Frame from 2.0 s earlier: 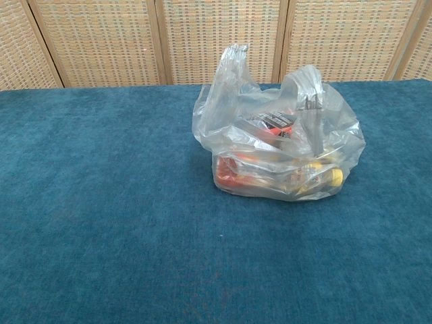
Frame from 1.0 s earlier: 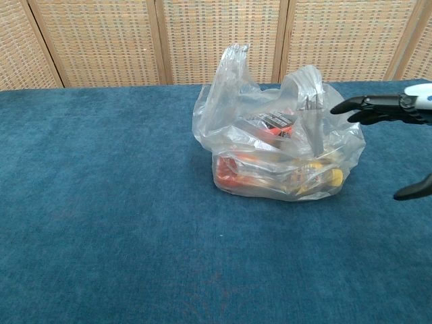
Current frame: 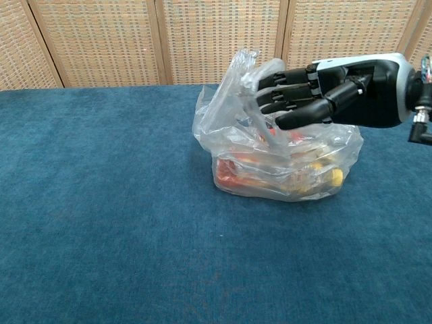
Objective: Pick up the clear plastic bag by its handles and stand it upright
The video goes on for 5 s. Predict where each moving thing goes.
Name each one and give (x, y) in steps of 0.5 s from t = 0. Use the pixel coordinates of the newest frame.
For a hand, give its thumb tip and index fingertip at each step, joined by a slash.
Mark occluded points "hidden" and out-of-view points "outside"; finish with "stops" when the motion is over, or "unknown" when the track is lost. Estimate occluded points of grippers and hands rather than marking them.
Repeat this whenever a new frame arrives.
right robot hand: (277, 123)/(248, 88) (263, 59)/(236, 58) (256, 44)/(234, 42) (248, 40)/(235, 35) (234, 72)/(224, 69) (225, 82)/(220, 77) (202, 43)/(196, 62) (220, 18)/(220, 37) (242, 12)/(248, 28) (269, 20)/(270, 35) (280, 38)/(276, 52)

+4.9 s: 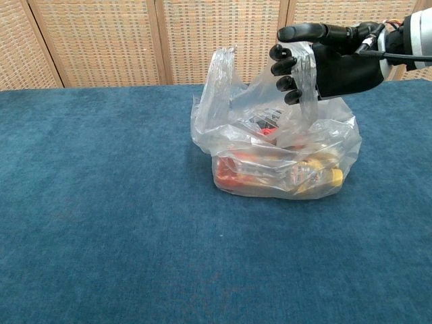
clear plastic bag with groceries: (276, 131) (276, 130) (276, 128) (274, 126) (275, 124) (273, 120) (270, 115) (269, 112) stops
left robot hand: outside outside (130, 61)/(165, 0) (174, 66)/(213, 15) (205, 79)/(233, 53) (210, 51)/(226, 40) (200, 19)/(209, 11) (200, 17)/(210, 5) (208, 11)/(217, 1) (209, 4)/(219, 0) (213, 4)/(222, 0)
right robot hand: (278, 34)/(275, 50) (288, 53)/(280, 61) (294, 56)/(282, 63) (302, 50)/(289, 57) (302, 44)/(287, 52) (302, 46)/(287, 54) (298, 45)/(285, 54) (285, 12)/(278, 28) (261, 5)/(259, 22) (242, 9)/(233, 27) (235, 0)/(222, 20)

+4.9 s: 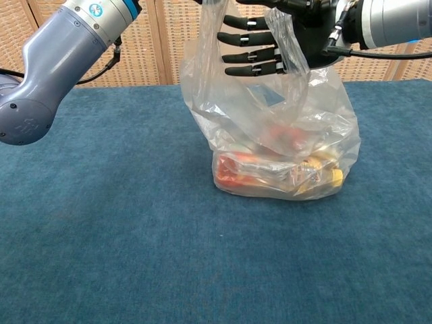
left robot hand: (212, 5)/(221, 0) (217, 1)/(226, 0) (219, 0)/(228, 0) (219, 0)/(228, 0) (215, 0)/(225, 0) (216, 0)/(226, 0) (228, 0)/(237, 0) (231, 2)/(240, 0) (233, 3)/(242, 0) (228, 5)/(245, 0) (221, 8)/(242, 0)
right robot hand: (236, 0)/(224, 20) (230, 0)/(216, 22) (228, 0)/(213, 14) (219, 0)/(203, 5) (219, 0)/(205, 1) (217, 0)/(201, 4) (216, 0)/(191, 5) (214, 0)/(196, 3) (212, 0)/(201, 3) (201, 0)/(207, 7) (214, 0)/(216, 5)

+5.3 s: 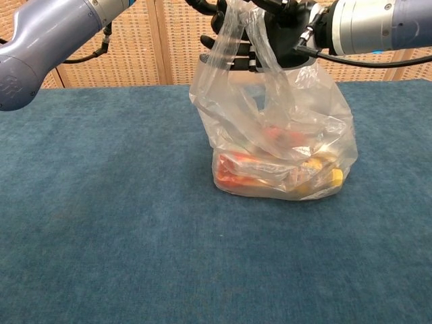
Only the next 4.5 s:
clear plastic bag with groceries: (273, 113) (275, 111) (278, 109) (279, 107) (280, 104) (284, 104) (287, 105) (288, 104) (280, 97) (261, 76)
left robot hand: (216, 10)/(240, 0) outside outside (59, 17)/(85, 0) (16, 42)/(34, 0) outside outside outside outside outside
right robot hand: (221, 0)/(221, 3) (231, 0)/(229, 0) (239, 0)/(238, 0) (245, 0)/(243, 0) (245, 0)/(241, 0) (259, 0)/(257, 0) (268, 0)/(264, 0) (273, 0)/(270, 0) outside outside

